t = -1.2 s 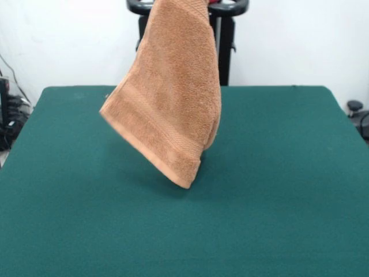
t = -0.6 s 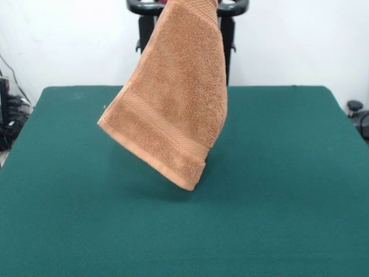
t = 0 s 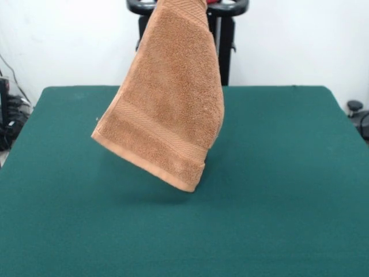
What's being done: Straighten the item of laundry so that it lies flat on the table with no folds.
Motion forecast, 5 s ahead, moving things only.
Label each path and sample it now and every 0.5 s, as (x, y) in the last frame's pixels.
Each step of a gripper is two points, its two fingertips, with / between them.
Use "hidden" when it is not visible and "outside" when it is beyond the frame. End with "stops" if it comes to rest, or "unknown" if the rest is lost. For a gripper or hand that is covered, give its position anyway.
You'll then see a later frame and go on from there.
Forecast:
orange towel: (171, 97) (172, 98) (175, 99) (187, 104) (201, 107) (213, 105) (229, 105) (240, 114) (249, 142) (258, 175) (261, 188)
gripper: outside outside outside outside outside outside outside outside (264, 20)/(264, 20) (255, 73)/(255, 73) (257, 113)/(257, 113)

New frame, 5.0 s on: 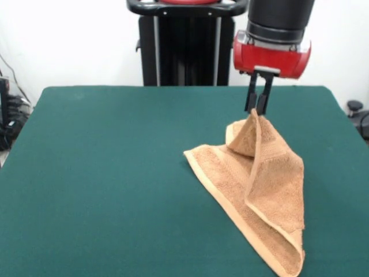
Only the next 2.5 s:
orange towel: (261, 188) (261, 187) (262, 184) (265, 179) (268, 182) (265, 185)
gripper: (257, 112)/(257, 112) (255, 120)/(255, 120) (277, 115)/(277, 115) (329, 113)/(329, 113) (334, 122)/(334, 122) (315, 133)/(315, 133)

